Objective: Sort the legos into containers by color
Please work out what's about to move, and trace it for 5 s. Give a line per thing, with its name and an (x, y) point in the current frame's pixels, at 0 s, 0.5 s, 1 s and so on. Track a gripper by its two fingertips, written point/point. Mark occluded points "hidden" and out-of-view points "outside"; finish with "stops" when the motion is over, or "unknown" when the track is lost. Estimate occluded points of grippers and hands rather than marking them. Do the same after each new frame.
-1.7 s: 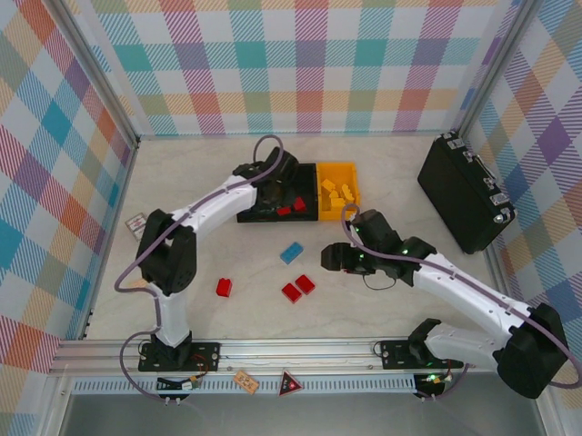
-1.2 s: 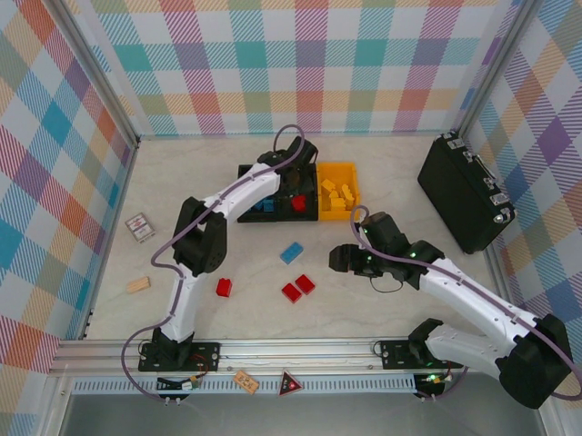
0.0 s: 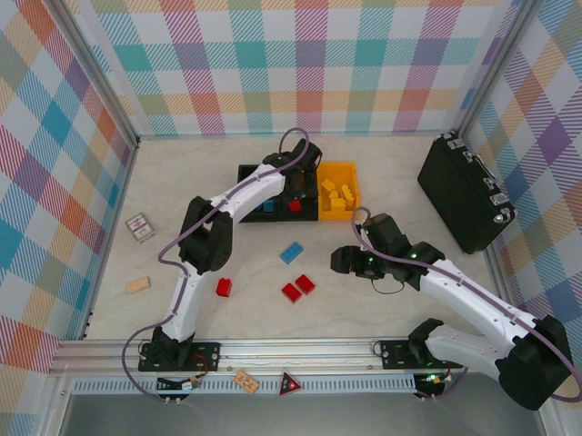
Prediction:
red lego brick: hidden hidden (347, 264) (347, 264) (346, 263) hidden hidden (297, 187) (299, 184) (291, 193) (291, 193)
robot's left gripper: (297, 195)/(310, 192) (290, 208)/(305, 205) (271, 254)/(288, 253) (267, 271)/(283, 270) (271, 272)/(287, 271) (265, 271)/(282, 269) (249, 271)/(265, 265) (244, 275)/(260, 268) stops
robot's right gripper: (333, 263)/(351, 266) (338, 264)/(358, 266) (335, 261)/(357, 260) (338, 266)/(356, 263) (342, 265)/(351, 264) (332, 239)/(341, 238) (308, 208)/(316, 207) (294, 188)/(302, 187) (292, 181)/(302, 181) (290, 188)/(303, 188) (293, 193)/(308, 192)

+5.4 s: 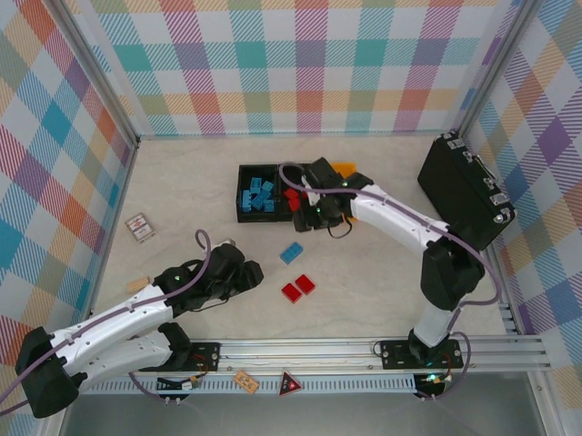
red lego brick: (305, 284) (305, 284) (307, 285) (310, 285) (311, 273) (303, 225) (299, 199) (295, 188) (290, 188) (297, 183) (297, 183)
robot's left gripper: (242, 280)/(258, 273) (240, 290)/(256, 284) (241, 294)/(258, 287) (242, 295)/(258, 288) (244, 294)/(260, 287) (250, 287)/(266, 281) (252, 279)/(268, 272) (252, 267)/(269, 261) (258, 261)/(275, 256) (254, 261)/(271, 256) (236, 279)/(253, 274)
robot's right gripper: (300, 226)/(316, 223) (302, 280)/(323, 272) (296, 285)/(316, 280) (303, 285)/(314, 282) (309, 277)/(317, 275) (299, 216)/(307, 215) (295, 189)/(303, 188) (291, 184)/(298, 183) (287, 181)/(300, 181) (294, 182)/(309, 182) (301, 243)/(318, 240)

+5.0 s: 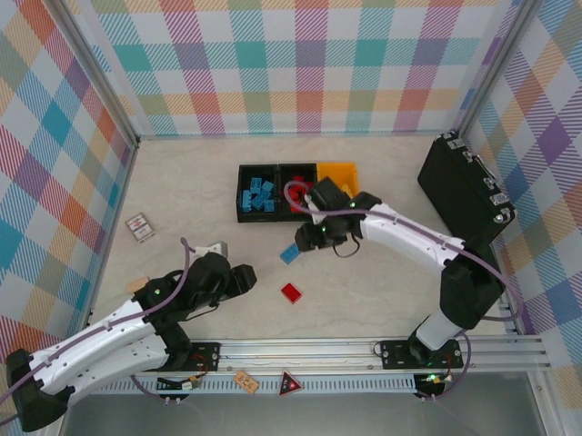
red lego brick: (291, 292) (291, 292) (291, 292) (292, 289) (292, 286) hidden hidden hidden (290, 191) stops
robot's left gripper: (236, 279)/(252, 274) (233, 293)/(249, 287) (234, 300)/(249, 294) (234, 301)/(249, 295) (239, 295)/(255, 289) (254, 272)/(271, 268) (264, 261)/(281, 257) (263, 260)/(280, 256) (255, 263)/(272, 258) (226, 275)/(246, 269) (215, 284)/(237, 279)
robot's right gripper: (301, 245)/(318, 241) (293, 286)/(311, 278) (287, 298)/(304, 291) (287, 297)/(297, 292) (290, 275)/(299, 272) (297, 216)/(307, 215) (291, 191)/(301, 191) (285, 186)/(296, 187) (288, 191)/(302, 192) (294, 220)/(309, 221) (300, 266)/(314, 263)

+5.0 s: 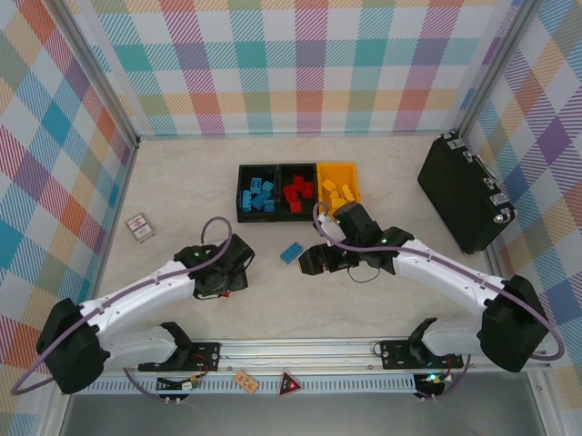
red lego brick: (224, 287) hidden hidden hidden hidden (303, 205) stops
robot's left gripper: (215, 284)/(237, 279) (217, 289)/(233, 286) (229, 284)/(237, 283) (260, 255)/(268, 255) (288, 220)/(296, 219) (299, 204)/(306, 204) (295, 201)/(310, 200) (290, 206)/(306, 205) (286, 231)/(302, 232) (283, 244)/(303, 247) (281, 251)/(300, 255)
robot's right gripper: (300, 266)/(314, 263) (294, 272)/(308, 269) (297, 273)/(311, 270) (315, 257)/(332, 257) (331, 245)/(349, 247) (335, 241)/(353, 244) (337, 240)/(355, 244) (337, 240)/(354, 244) (336, 245)/(354, 248) (332, 259)/(349, 262) (331, 261)/(348, 263)

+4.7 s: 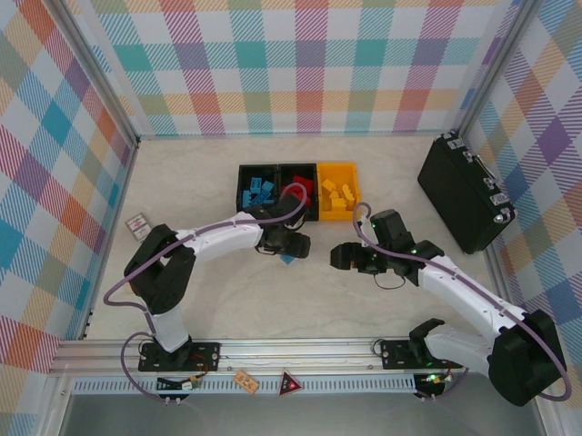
blue lego brick: (291, 253) (291, 253) hidden hidden hidden (263, 194) stops
robot's left gripper: (282, 246)/(302, 250) (283, 254)/(297, 258) (291, 252)/(297, 254) (269, 224)/(276, 224) (264, 199)/(271, 198) (262, 189)/(269, 188) (256, 191)/(272, 189) (246, 193)/(265, 189) (209, 212)/(242, 205) (162, 233)/(197, 224) (170, 227)/(202, 220)
robot's right gripper: (331, 260)/(348, 262) (331, 262)/(348, 265) (330, 262)/(347, 264) (321, 251)/(338, 253) (308, 232)/(325, 235) (308, 232)/(325, 235) (308, 233)/(325, 235) (312, 230)/(331, 232) (325, 217)/(356, 216) (375, 214)/(409, 214) (390, 213)/(423, 216)

